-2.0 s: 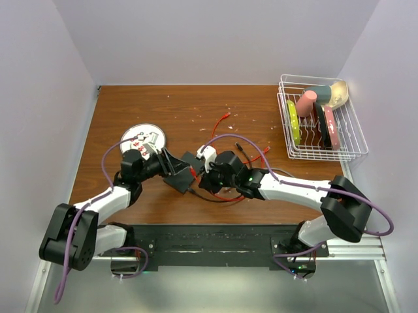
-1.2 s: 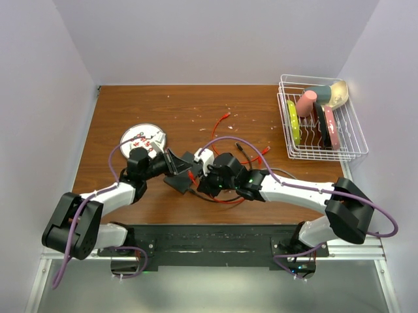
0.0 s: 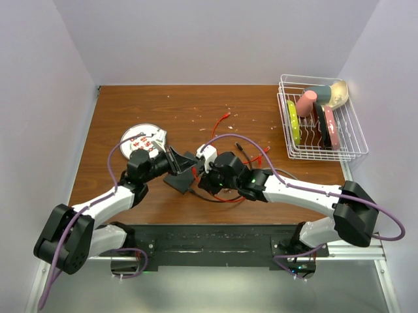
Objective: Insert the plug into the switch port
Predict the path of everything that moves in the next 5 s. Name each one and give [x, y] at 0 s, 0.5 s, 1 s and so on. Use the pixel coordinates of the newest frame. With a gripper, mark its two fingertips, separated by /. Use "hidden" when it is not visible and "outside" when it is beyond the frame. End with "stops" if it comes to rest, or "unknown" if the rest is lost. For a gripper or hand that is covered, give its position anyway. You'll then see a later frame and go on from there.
red network cable: [233, 186] [234, 186] [234, 186] [234, 186] [233, 186] [233, 186] [234, 186] [238, 182] [237, 179] [235, 176] [234, 177]
robot's left gripper: [196, 161]/[196, 161] [195, 162]/[195, 162] [191, 160]/[191, 160] [190, 161]/[190, 161] [190, 161]/[190, 161] [190, 161]/[190, 161] [182, 162]/[193, 161] [168, 154]/[181, 153] [171, 160]/[182, 158] [174, 160]/[184, 159] [176, 161]/[184, 161]
robot's right gripper: [200, 184]/[200, 184] [194, 178]/[202, 171] [190, 175]/[195, 171] [189, 177]/[190, 176] [188, 177]/[190, 176] [189, 176]/[189, 176] [194, 177]/[194, 177] [201, 183]/[201, 183] [205, 191]/[205, 191] [204, 189]/[204, 189] [201, 189]/[201, 189]

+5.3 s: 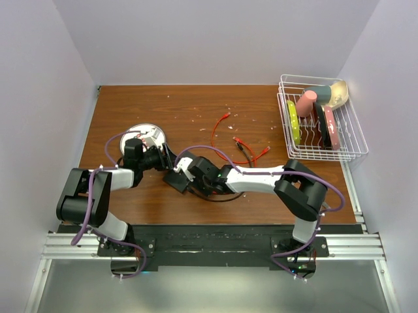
robot's right gripper: [202, 189]/[202, 189] [201, 190]/[201, 190] [200, 190]/[200, 190] [198, 190]/[198, 190] [196, 189]/[196, 189] [195, 191]/[195, 191] stops

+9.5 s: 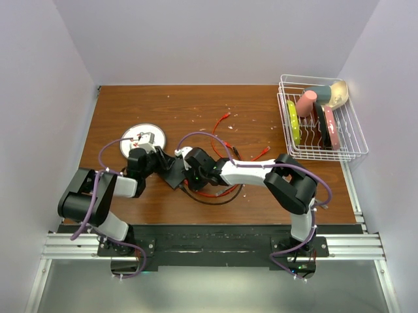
black network switch: [176, 170] [176, 164] [177, 162] [178, 157] stops
red network cable: [225, 177] [223, 170] stops
robot's left gripper: [172, 162]/[176, 162] [188, 173]/[188, 173] [187, 171]/[187, 171] [185, 159]/[189, 159] [181, 142]/[188, 142] [176, 141]/[183, 140] [176, 141]/[182, 141] [176, 142]/[182, 141] [178, 142]/[178, 142] [174, 143]/[176, 143] [167, 145]/[167, 145]
robot's right gripper: [190, 185]/[190, 185] [186, 175]/[186, 175] [186, 175]/[187, 174] [185, 168]/[197, 161] [182, 164]/[195, 156] [184, 168]/[194, 162] [182, 177]/[189, 172] [183, 173]/[185, 171] stops

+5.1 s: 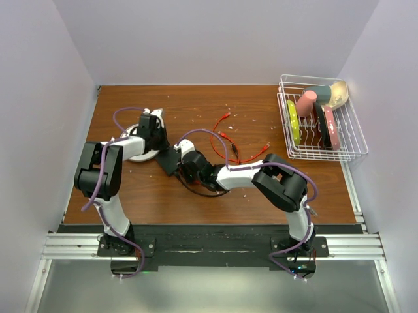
black network switch: [176, 156] [177, 161] [181, 168] [185, 173] [185, 173] [185, 173] [186, 168] [187, 163] stops
red network cable: [223, 167] [224, 169] [226, 174] [229, 177] [229, 177] [229, 177] [230, 175] stops
black network cable: [224, 181] [225, 182] [227, 186] stops
robot's left gripper: [169, 146]/[169, 146] [172, 148]/[172, 148] [178, 159]/[178, 159] [183, 164]/[183, 164] [183, 164]/[183, 164] [184, 163]/[184, 163] [184, 160]/[184, 160] [198, 168]/[198, 168] [191, 166]/[191, 166] [181, 141]/[185, 141] [175, 146]/[183, 145]
robot's right gripper: [183, 172]/[184, 171] [184, 173]/[184, 172] [193, 183]/[193, 183] [198, 187]/[198, 187] [198, 187]/[198, 186] [197, 186]/[197, 185] [195, 183]/[195, 182] [194, 176]/[194, 175] [189, 172]/[198, 167] [195, 163]/[214, 156] [209, 144]/[226, 141]

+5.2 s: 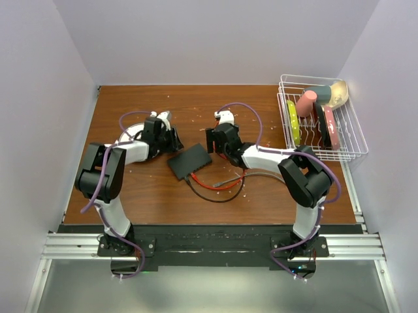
red network cable: [230, 172] [231, 173] [231, 173] [231, 173] [231, 173] [233, 173] [236, 173] [237, 176] stops
red network cable: [229, 149] [229, 149] [229, 149] [229, 149] [234, 143] [244, 140] [246, 154] [240, 174] [236, 177] stops
grey network cable: [276, 182] [277, 182] [277, 182] [277, 182] [278, 182] [280, 183] [284, 186] [288, 190] stops
robot's left gripper: [176, 147]/[182, 147] [172, 156]/[179, 155] [169, 158]/[176, 157] [169, 158]/[176, 157] [170, 159]/[176, 158] [170, 158]/[176, 157] [172, 155]/[179, 154] [186, 159]/[193, 158] [195, 163]/[200, 163] [201, 163]/[202, 163] [205, 161]/[205, 161]
robot's right gripper: [210, 143]/[227, 140] [221, 147]/[237, 144] [222, 133]/[238, 131] [212, 124]/[226, 123] [214, 121]/[214, 121] [219, 128]/[219, 128] [223, 134]/[223, 134] [212, 177]/[212, 177] [207, 175]/[207, 175] [206, 177]/[206, 177] [202, 171]/[211, 165]

